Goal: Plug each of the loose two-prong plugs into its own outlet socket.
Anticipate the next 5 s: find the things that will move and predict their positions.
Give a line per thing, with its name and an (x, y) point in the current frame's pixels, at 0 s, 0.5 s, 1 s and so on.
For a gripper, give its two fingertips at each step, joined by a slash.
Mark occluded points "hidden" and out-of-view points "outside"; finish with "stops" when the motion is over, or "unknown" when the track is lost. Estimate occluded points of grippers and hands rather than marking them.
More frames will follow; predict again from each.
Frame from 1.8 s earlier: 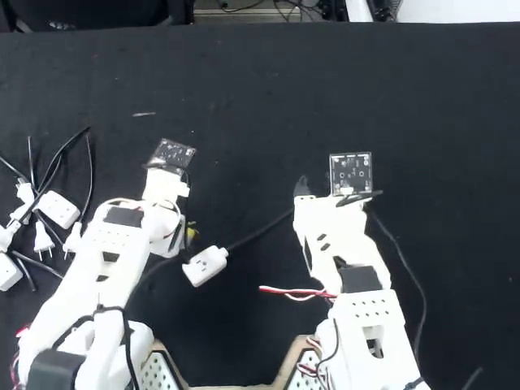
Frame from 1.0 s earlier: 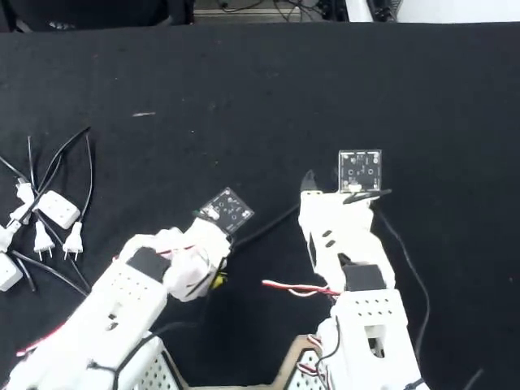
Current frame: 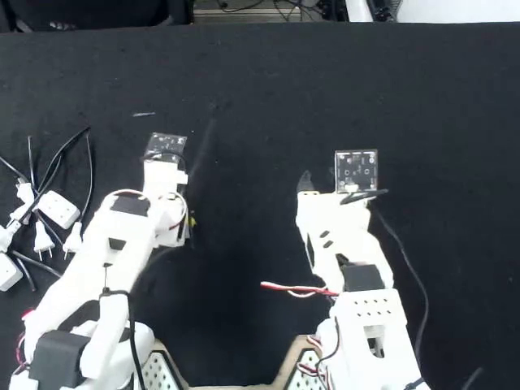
white outlet socket with black cord: hidden (174, 218) (156, 208) (156, 208) (152, 203) (147, 198) (143, 193) (144, 195) (144, 197) (151, 198) (160, 199)
left gripper: (158, 226)/(180, 232) (149, 217)/(175, 223) (124, 210)/(153, 210) (107, 201)/(138, 195) (109, 200)/(139, 197) (112, 199)/(141, 200) (114, 197)/(142, 202) (109, 193)/(138, 197) (105, 189)/(133, 191) (108, 183)/(135, 185) (112, 176)/(139, 179)

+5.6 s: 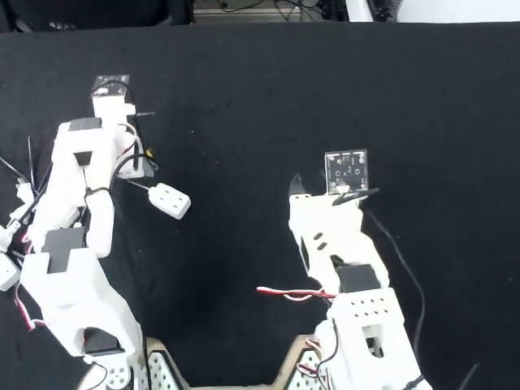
white outlet socket with black cord: (170, 201) (169, 226) (169, 226) (175, 227) (206, 235) (222, 239) (221, 239) (217, 250) hidden hidden hidden
left gripper: (118, 168)/(144, 172) (130, 199)/(149, 202) (119, 193)/(143, 194) (121, 211)/(145, 212) (156, 227)/(178, 230) (156, 219)/(182, 223) (140, 211)/(169, 214) (133, 221)/(159, 224) (126, 226)/(152, 227) (120, 224)/(145, 223) (115, 223)/(141, 220)
right gripper: (297, 173)/(323, 169) (297, 173)/(323, 169) (248, 205)/(272, 194) (208, 227)/(228, 211) (218, 219)/(238, 204) (214, 225)/(234, 209) (209, 229)/(228, 213) (213, 231)/(231, 216) (211, 240)/(225, 223) (203, 248)/(215, 229) (198, 255)/(207, 234)

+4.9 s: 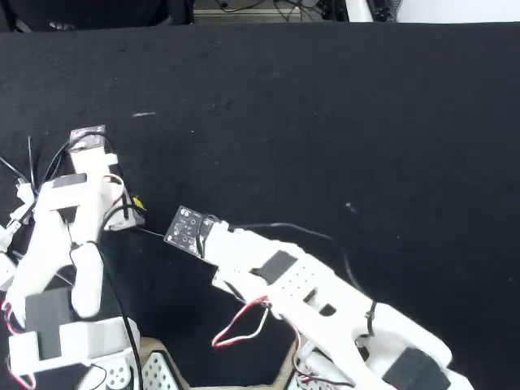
left gripper: (115, 223)/(141, 219) (117, 223)/(143, 221) (120, 224)/(145, 223) (124, 226)/(147, 227) (128, 233)/(151, 236) (132, 241)/(155, 245) (123, 230)/(146, 233) (109, 215)/(133, 216) (116, 217)/(140, 218) (127, 223)/(153, 225) (139, 229)/(167, 232)
right gripper: (197, 255)/(207, 234) (199, 255)/(208, 235) (200, 256)/(210, 235) (202, 256)/(212, 235) (210, 254)/(220, 232) (219, 252)/(228, 230) (215, 253)/(225, 230) (209, 254)/(219, 231) (214, 252)/(225, 230) (223, 250)/(235, 229) (231, 247)/(245, 227)

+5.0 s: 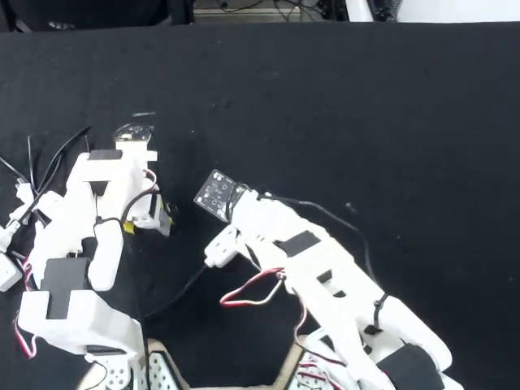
white outlet socket with black cord: (225, 248) (225, 248) (225, 248) (225, 250) (225, 252) (224, 254) (219, 252) (214, 251) (210, 248) (208, 243) (206, 238)
left gripper: (139, 229)/(167, 232) (142, 244)/(169, 254) (159, 268)/(185, 279) (168, 264)/(193, 275) (176, 261)/(200, 272) (184, 257)/(208, 268) (195, 245)/(219, 257) (206, 234)/(230, 245) (208, 229)/(232, 240) (198, 234)/(221, 245) (188, 238)/(209, 251)
right gripper: (231, 247)/(245, 227) (244, 227)/(264, 213) (284, 179)/(310, 171) (288, 178)/(313, 171) (292, 177)/(317, 171) (296, 175)/(321, 171) (310, 174)/(336, 171) (325, 172)/(351, 171) (334, 171)/(360, 171) stops

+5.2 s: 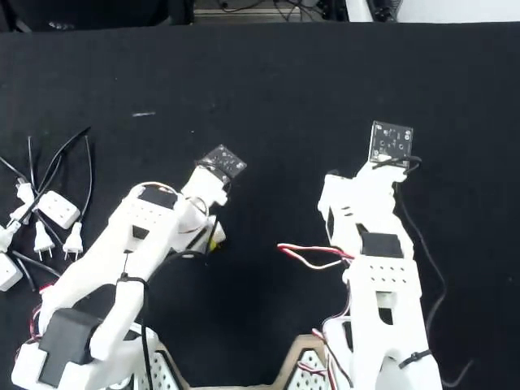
white outlet socket with black cord: (206, 236) (198, 233) (190, 230) stops
left gripper: (184, 240)/(205, 253) (174, 235)/(197, 247) (164, 230)/(189, 242) (123, 224)/(151, 232) (70, 228)/(99, 227) (26, 234)/(55, 226) (9, 236)/(34, 225) (6, 237)/(26, 226) (5, 229)/(20, 219) (99, 206)/(112, 205) (206, 204)/(219, 211)
right gripper: (334, 171)/(360, 171) (334, 171)/(360, 171) (334, 171)/(360, 171) (322, 171)/(348, 170) (303, 174)/(329, 170) (296, 175)/(322, 171) (296, 175)/(322, 171) (296, 175)/(322, 171) (296, 175)/(322, 171) (322, 170)/(348, 169) (362, 169)/(388, 173)

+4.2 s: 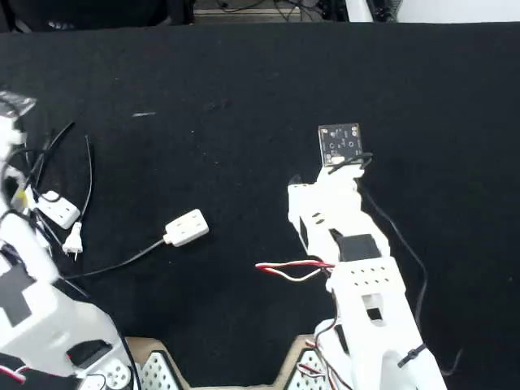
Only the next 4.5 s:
left gripper: (14, 218)/(28, 209) (155, 199)/(168, 202) (228, 213)/(242, 222) (200, 199)/(224, 207) (153, 207)/(180, 210) (135, 214)/(162, 212) (136, 218)/(163, 211) (135, 219)/(160, 210) (132, 218)/(156, 208) (130, 217)/(154, 207)
right gripper: (296, 175)/(322, 171) (339, 167)/(365, 168) (377, 174)/(402, 179) (363, 185)/(388, 189) (301, 173)/(326, 168) (257, 177)/(280, 168) (239, 215)/(253, 196) (236, 236)/(241, 211) (239, 236)/(239, 213) (241, 234)/(237, 214)

